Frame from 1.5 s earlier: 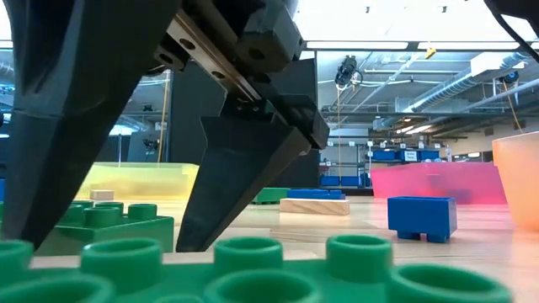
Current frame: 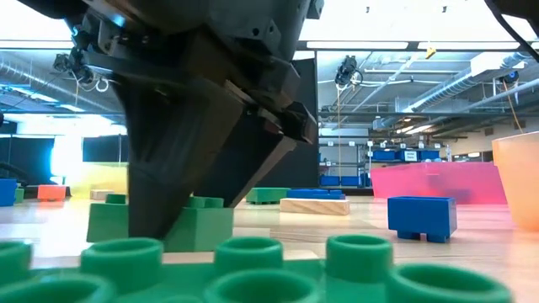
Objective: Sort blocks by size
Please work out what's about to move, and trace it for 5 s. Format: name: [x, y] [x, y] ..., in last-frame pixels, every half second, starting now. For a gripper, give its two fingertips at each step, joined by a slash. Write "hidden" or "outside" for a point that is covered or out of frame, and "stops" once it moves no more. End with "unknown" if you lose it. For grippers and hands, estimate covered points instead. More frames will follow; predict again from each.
green toy brick: [268, 195] [268, 195] [268, 195] [268, 195] [268, 195] [268, 195] [268, 195] [268, 195] [268, 195] [269, 187] [274, 148]
robot's right gripper: [176, 269]/[217, 257] [293, 112]/[318, 122] outside outside outside outside [418, 54]/[427, 65] [284, 78]/[298, 92] [255, 136]/[269, 140] [274, 183]/[275, 182] [277, 206]/[277, 203]

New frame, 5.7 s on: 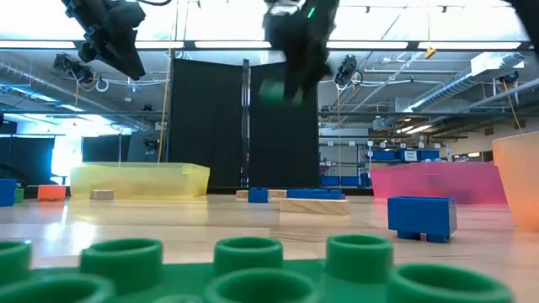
green toy brick: [281, 93] [417, 31] [531, 40] hidden hidden hidden hidden hidden hidden hidden hidden
plain wooden block: [252, 194] [252, 194] [252, 194] [252, 194] [252, 194] [252, 194] [252, 194] [252, 194] [257, 192] [237, 161] [218, 129]
robot's left gripper: [138, 80]/[143, 76] [138, 80]/[143, 76] [139, 81]/[143, 78] [142, 85]/[146, 82] [159, 83]/[167, 77] [198, 88]/[210, 78] [255, 138]/[255, 138] [251, 188]/[239, 188] [255, 197]/[247, 199] [251, 183]/[250, 182] [224, 131]/[225, 130]
robot's right gripper: [288, 104]/[294, 109] [398, 9]/[408, 22] outside outside outside outside outside outside outside outside outside

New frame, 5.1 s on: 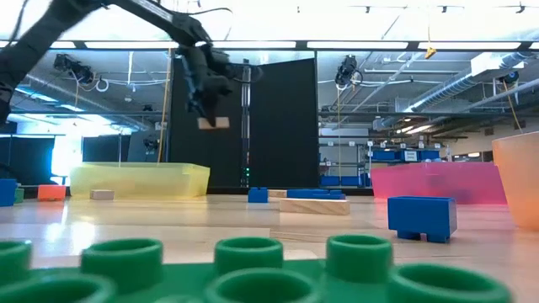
plain wooden block: [214, 123] [163, 152] hidden hidden hidden hidden hidden hidden hidden hidden hidden
blue toy brick: [3, 193] [3, 193] [3, 193] [3, 193] [3, 193] [3, 193] [3, 193] [3, 193] [27, 173] [86, 124] [146, 75]
robot's left gripper: [212, 127]/[214, 126] [158, 158]/[162, 158] [144, 153]/[152, 153] [118, 126]/[128, 124] [75, 135]/[87, 129] [72, 137]/[75, 128] [54, 155]/[38, 149] [38, 167]/[12, 163] [3, 193]/outside outside [129, 120]/[130, 116]
robot's right gripper: outside outside outside outside outside outside outside [503, 98]/outside [487, 100]/[533, 122] [488, 98]/[530, 121] [472, 64]/[494, 93]

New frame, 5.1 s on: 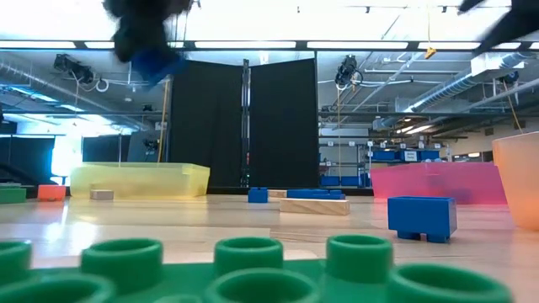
green eight-stud toy brick: [240, 295] [240, 295] [240, 295] [240, 295] [240, 295] [240, 295] [240, 295] [240, 295] [240, 295] [241, 290] [242, 283]
wooden block with Jenga logo: [173, 283] [173, 283] [173, 283] [173, 283] [173, 283] [173, 283] [173, 283] [173, 283] [173, 283] [156, 280] [129, 276]
robot's left gripper: [171, 76]/[173, 67] outside outside outside outside outside outside outside [180, 73]/[165, 29] [148, 40]/outside [199, 107]/outside
robot's right gripper: [461, 26]/[477, 62] outside outside outside outside outside outside outside outside outside outside

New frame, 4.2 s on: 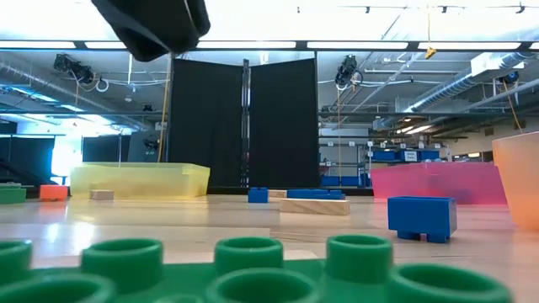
green eight-stud toy brick: [240, 295] [241, 287] [243, 280] [244, 273] [273, 243] [284, 231] [284, 231] [282, 231] [290, 195] [315, 108] [340, 22]
wooden block with Jenga logo: [173, 283] [145, 278] [118, 274] [91, 269] [143, 246] [164, 237] [164, 237] [161, 237] [154, 235] [150, 233] [147, 231]
robot's left gripper: [185, 50]/outside [123, 145]/outside [230, 162]/[24, 163] [266, 202]/[206, 241] [301, 141]/[302, 153] [318, 157]/[342, 146] [332, 161]/[376, 139] [279, 223]/[314, 216] [274, 247]/[287, 253] [273, 174]/[285, 169] [340, 35]/[355, 16]

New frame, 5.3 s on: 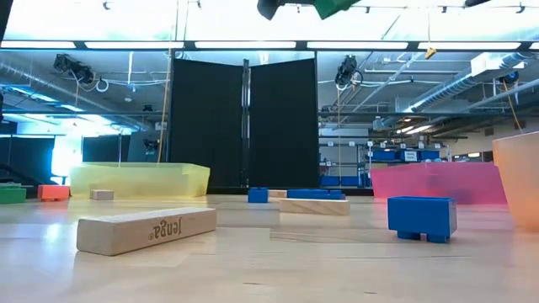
green eight-stud toy brick: [337, 0] [303, 0] hidden [307, 0] [307, 0] hidden hidden hidden hidden hidden hidden
robot's left gripper: [349, 1]/outside outside outside outside outside outside outside outside [296, 5]/[308, 2] [286, 18]/outside [246, 41]/[267, 18]
robot's right gripper: outside/[471, 3] outside outside outside/[326, 3] outside/[326, 12] outside/[321, 5] outside outside outside/[488, 14] outside outside

